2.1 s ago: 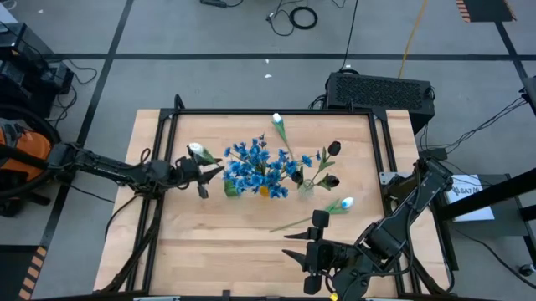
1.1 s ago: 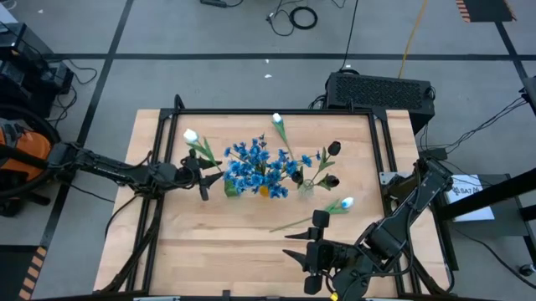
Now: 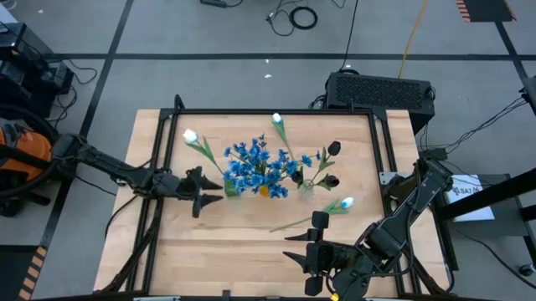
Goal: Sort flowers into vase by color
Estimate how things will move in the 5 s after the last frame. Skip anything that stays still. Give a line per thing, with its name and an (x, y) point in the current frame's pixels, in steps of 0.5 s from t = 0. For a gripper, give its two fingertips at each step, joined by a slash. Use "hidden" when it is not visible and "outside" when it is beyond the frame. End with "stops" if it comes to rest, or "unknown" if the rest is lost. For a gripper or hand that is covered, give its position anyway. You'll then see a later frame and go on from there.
robot's left gripper: (223, 188)/(223, 197) (218, 210)/(212, 221) (215, 193)/(211, 207) (214, 184)/(211, 198) (211, 180)/(209, 194) (212, 181)/(210, 195) (212, 181)/(210, 195) stops
robot's right gripper: (284, 250)/(286, 238) (291, 236)/(293, 225) (329, 172)/(335, 161) (355, 115)/(365, 109) (332, 107)/(339, 99) (315, 100)/(319, 95) (302, 128)/(306, 125) (291, 140)/(296, 136) (286, 146)/(293, 140) (287, 147)/(291, 142) (290, 139)/(291, 139)

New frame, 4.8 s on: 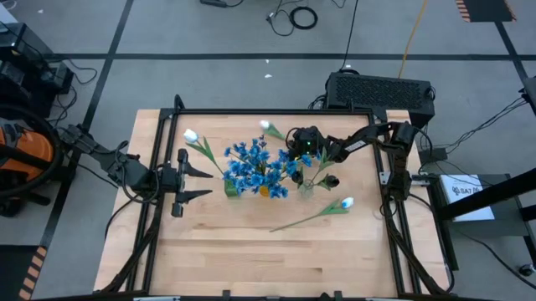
white tulip: (284, 138) (288, 127) (328, 94) (342, 81) (307, 91) (258, 130) (233, 156) (231, 156) (225, 155) (205, 155) (184, 155)
robot's left gripper: (214, 177)/(213, 191) (214, 177)/(213, 191) (214, 177)/(213, 191) (215, 166)/(216, 181) (230, 150)/(233, 165) (235, 145)/(235, 162) (242, 153)/(239, 170) (248, 152)/(245, 169) (247, 158)/(246, 164) (226, 156)/(226, 158) (197, 157)/(196, 159)
robot's right gripper: (289, 142)/(290, 142) (292, 130)/(292, 130) (324, 101)/(324, 101) (352, 89)/(352, 89) (309, 100)/(309, 100) (266, 137)/(266, 137) (250, 161)/(250, 161) (249, 162)/(249, 162) (247, 161)/(247, 161) (255, 166)/(256, 155) (306, 195)/(303, 177)

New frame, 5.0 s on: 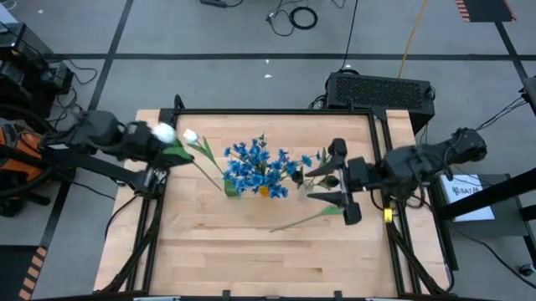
white tulip: (184, 155) (210, 160) (219, 155) (224, 156) (227, 161) (230, 165) stops
robot's left gripper: (197, 157)/(196, 159) (214, 162)/(214, 164) (221, 154)/(222, 156) (226, 157)/(227, 159) (233, 160)/(233, 161) (233, 164)/(233, 166) (229, 165)/(232, 176) (218, 173)/(220, 184) (218, 183)/(219, 195) (215, 215)/(215, 228) (220, 222)/(221, 235)
robot's right gripper: (306, 195)/(303, 177) (306, 217)/(306, 203) (309, 220)/(309, 210) (310, 222)/(310, 212) (310, 222)/(310, 212) (311, 222)/(310, 212) (311, 222)/(310, 212) (311, 222)/(310, 212) (315, 230)/(314, 219) (325, 249)/(325, 240) (316, 226)/(317, 218)

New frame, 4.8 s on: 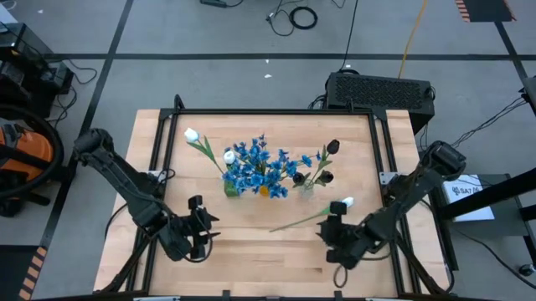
white tulip with blue tinge: (318, 214) (317, 218) (312, 225) (303, 237) (301, 246) (301, 246) (301, 246) (300, 245) (297, 247) (292, 251) (303, 221)
robot's left gripper: (219, 220)/(220, 233) (225, 227)/(226, 240) (228, 228)/(228, 241) (246, 242)/(245, 257) (259, 241)/(259, 255) (262, 237)/(262, 254) (261, 240)/(261, 250) (262, 242)/(262, 248) (260, 244)/(260, 245) (244, 241)/(243, 242) (235, 225)/(235, 227)
robot's right gripper: (317, 233)/(318, 225) (317, 221)/(317, 214) (320, 219)/(320, 219) (311, 236)/(311, 236) (309, 245)/(309, 245) (308, 247)/(308, 247) (308, 246)/(308, 246) (306, 244)/(306, 244) (306, 245)/(306, 243) (321, 245)/(320, 239) (319, 228)/(321, 223)

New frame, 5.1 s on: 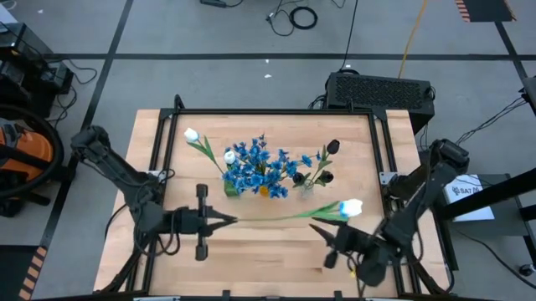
white tulip with blue tinge: (308, 215) (304, 229) (333, 250) (327, 264) (330, 259) (333, 264) (332, 266) (327, 259) (315, 249) (283, 222) (271, 212)
robot's left gripper: (237, 221)/(237, 222) (244, 221)/(244, 223) (261, 234)/(261, 236) (269, 236)/(269, 237) (269, 236)/(269, 237) (269, 236)/(269, 237) (269, 236)/(269, 237) (271, 235)/(270, 237) (264, 224)/(265, 236) (256, 221)/(257, 238) (266, 209)/(267, 226)
robot's right gripper: (312, 223)/(314, 218) (285, 221)/(286, 213) (295, 258)/(293, 240) (294, 254)/(292, 240) (293, 248)/(293, 248) (288, 252)/(287, 243) (287, 253)/(286, 241) (287, 249)/(287, 248) (286, 236)/(286, 236) (273, 224)/(273, 224) (268, 212)/(268, 212)

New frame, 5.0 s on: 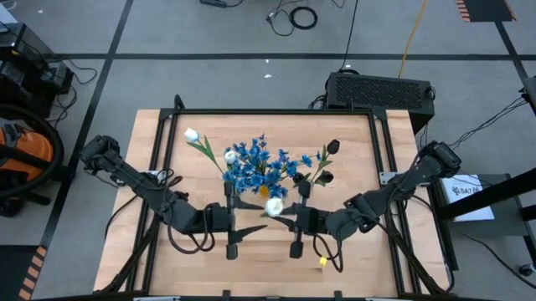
white tulip with blue tinge: (271, 212) (268, 212) (263, 214) (255, 220) (228, 208) (212, 188) (211, 175) (213, 172) (218, 172) (220, 176) (217, 179)
robot's left gripper: (266, 209)/(267, 226) (266, 212)/(267, 228) (267, 212)/(268, 220) (264, 217)/(264, 218) (241, 218)/(240, 220) (221, 189)/(221, 190) (220, 177)/(220, 178) (221, 176)/(222, 176) (223, 175)/(223, 175) (226, 175)/(227, 177) (226, 175)/(227, 182)
robot's right gripper: (268, 212)/(268, 212) (261, 212)/(261, 212) (261, 214)/(261, 214) (262, 216)/(262, 214) (278, 224)/(278, 216) (283, 229)/(283, 220) stops

